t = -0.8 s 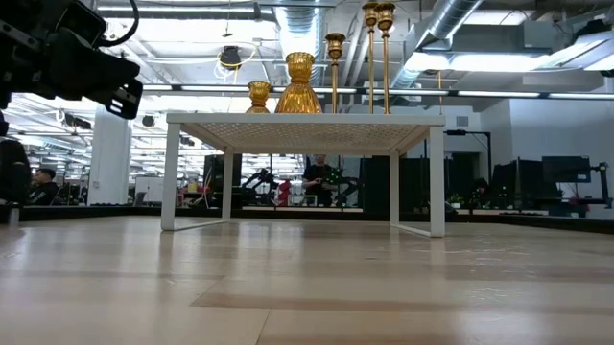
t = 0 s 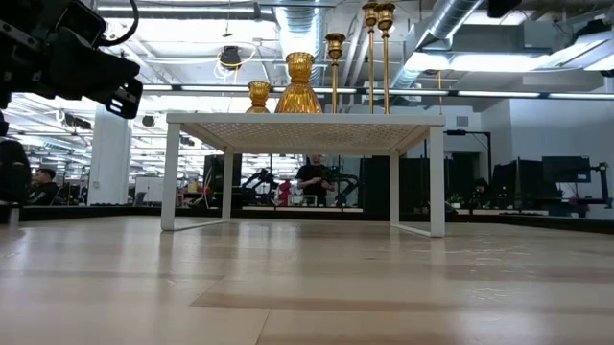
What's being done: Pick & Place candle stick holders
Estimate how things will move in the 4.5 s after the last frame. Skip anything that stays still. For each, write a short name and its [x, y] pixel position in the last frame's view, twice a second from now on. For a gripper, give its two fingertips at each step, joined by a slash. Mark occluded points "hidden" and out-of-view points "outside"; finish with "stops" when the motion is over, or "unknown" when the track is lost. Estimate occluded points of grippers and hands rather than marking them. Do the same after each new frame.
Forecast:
right gripper: [493, 16]/[485, 0] [502, 48]/[493, 17] [511, 80]/[501, 33] [516, 103]/[504, 48] [515, 108]/[501, 56] stops

